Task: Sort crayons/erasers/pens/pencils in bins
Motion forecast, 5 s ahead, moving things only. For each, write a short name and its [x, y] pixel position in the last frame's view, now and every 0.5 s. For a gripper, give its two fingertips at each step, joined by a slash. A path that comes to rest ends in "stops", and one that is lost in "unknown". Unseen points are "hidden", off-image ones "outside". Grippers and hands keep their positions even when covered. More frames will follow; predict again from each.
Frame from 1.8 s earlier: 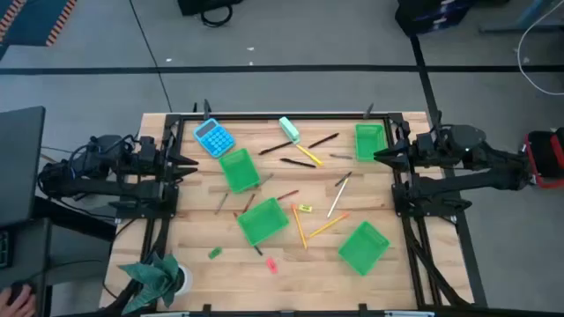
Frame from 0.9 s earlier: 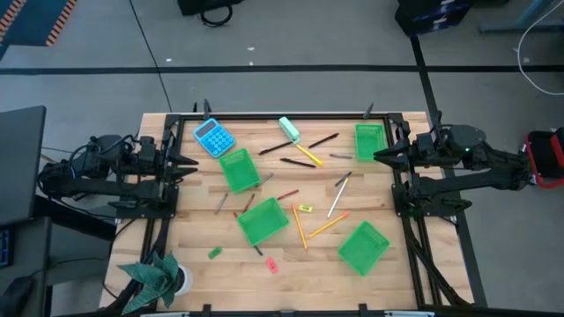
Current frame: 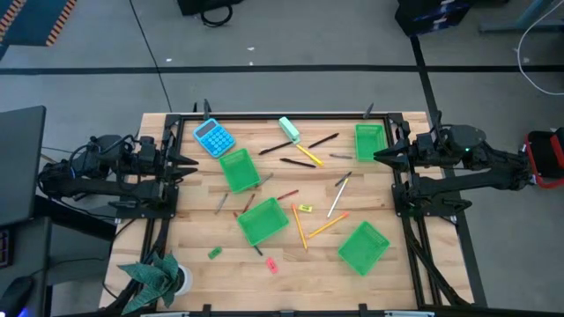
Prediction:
robot's left gripper: [201, 164]/[200, 169] [210, 154]/[210, 159] [235, 144]/[237, 147] [237, 129]/[238, 131] [238, 129]/[239, 130] [241, 139]/[241, 141] [224, 160]/[227, 161] [213, 174]/[217, 177] [210, 189]/[213, 193] [213, 199]/[216, 202] [213, 197]/[221, 201]
robot's right gripper: [372, 158]/[372, 155] [372, 158]/[372, 155] [371, 154]/[371, 151] [371, 154]/[371, 151] [368, 159]/[368, 155] [353, 158]/[352, 156] [328, 144]/[329, 144] [322, 172]/[326, 170] [329, 177]/[333, 174] [333, 179]/[338, 176] [335, 180]/[340, 177]

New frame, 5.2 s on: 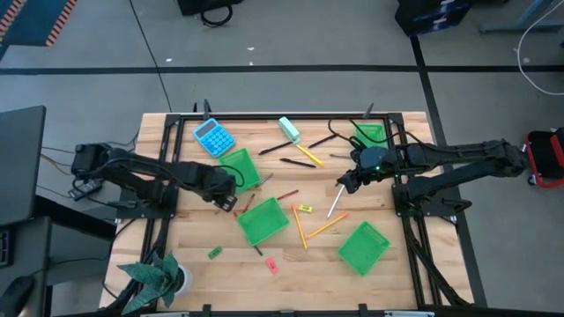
gray crayon: hidden [221, 203] hidden hidden [232, 211] hidden hidden hidden hidden hidden hidden
robot's left gripper: [215, 195]/[223, 200] [214, 198]/[220, 202] [217, 199]/[223, 204] [223, 200]/[229, 204] [230, 205]/[234, 210] [230, 209]/[235, 213] [231, 209]/[233, 213] [232, 211]/[232, 212] [231, 213]/[232, 214] [245, 185]/[245, 186] [242, 156]/[243, 158]
robot's right gripper: [337, 181]/[343, 177] [339, 183]/[345, 180] [340, 183]/[345, 180] [340, 184]/[345, 181] [341, 186]/[346, 183] [342, 188]/[347, 185] [342, 188]/[347, 185] [343, 192]/[348, 188] [345, 199]/[349, 195] [347, 205]/[350, 200] [346, 200]/[350, 196]

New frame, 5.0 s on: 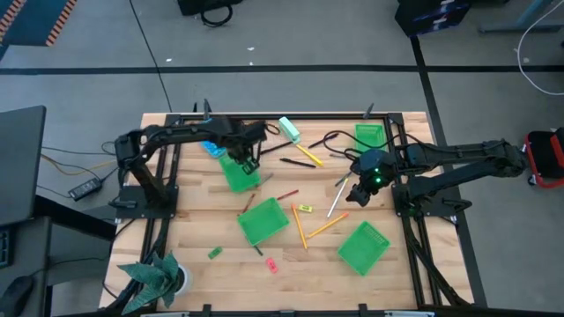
robot's left gripper: [242, 156]/[243, 158] [235, 166]/[236, 168] [240, 164]/[240, 165] [262, 162]/[263, 164] [272, 168]/[275, 172] [268, 170]/[274, 180] [268, 172]/[272, 180] [267, 175]/[271, 182] [269, 176]/[271, 180] [268, 181]/[269, 183] [282, 170]/[282, 171]
robot's right gripper: [346, 200]/[350, 196] [347, 197]/[352, 193] [346, 194]/[352, 190] [345, 190]/[350, 186] [338, 173]/[344, 170] stops

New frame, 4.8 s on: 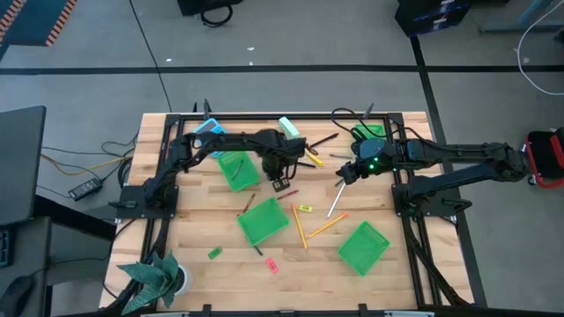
gray crayon: hidden [272, 170] [275, 189] [276, 201] stops
robot's left gripper: [274, 177]/[275, 178] [279, 168]/[279, 169] [266, 164]/[266, 165] [248, 160]/[248, 161] [238, 165]/[238, 166] [237, 163]/[237, 164] [234, 161]/[234, 162] stops
robot's right gripper: [336, 173]/[342, 170] [336, 173]/[342, 170] [336, 171]/[342, 168] [335, 170]/[341, 167] [327, 184]/[330, 178] [295, 171]/[298, 163] [299, 170]/[300, 162] [304, 165]/[305, 158] [299, 171]/[300, 164] stops

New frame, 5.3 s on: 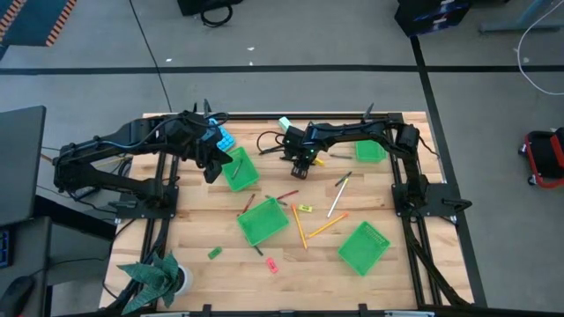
black pen: [298, 163] [300, 162] [319, 155] [360, 143] [371, 144] [371, 144] [370, 145] stops
robot's left gripper: [232, 160]/[232, 161] [230, 161]/[231, 162] [233, 159]/[233, 160] [238, 154]/[239, 154] [238, 142]/[238, 142] [235, 135]/[236, 136] [235, 135]/[236, 136] [235, 135]/[235, 136] [244, 132]/[244, 132] [249, 132]/[249, 133] [250, 135]/[250, 135]
robot's right gripper: [300, 169]/[302, 164] [303, 171]/[303, 170] [317, 149]/[318, 148] [364, 138]/[366, 138] [370, 144]/[372, 143] [369, 143]/[371, 142] [371, 144]/[373, 143] [367, 138]/[371, 135] [335, 146]/[337, 142] [313, 154]/[317, 150] [309, 160]/[314, 156]

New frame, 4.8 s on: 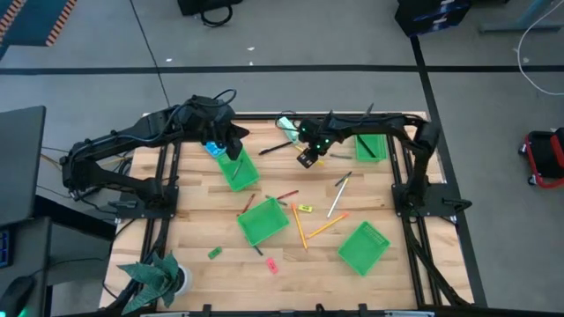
yellow pen: [309, 155] [310, 155] [313, 154] [313, 154] hidden hidden hidden [367, 145] stops
robot's right gripper: [308, 160]/[313, 155] [311, 158]/[316, 154] [316, 162]/[319, 160] [315, 165]/[317, 164] [327, 150]/[329, 149] [358, 134]/[361, 133] [371, 146]/[374, 145] [370, 151]/[373, 149] [368, 150]/[373, 148] [358, 137]/[364, 135] [324, 117]/[328, 113]

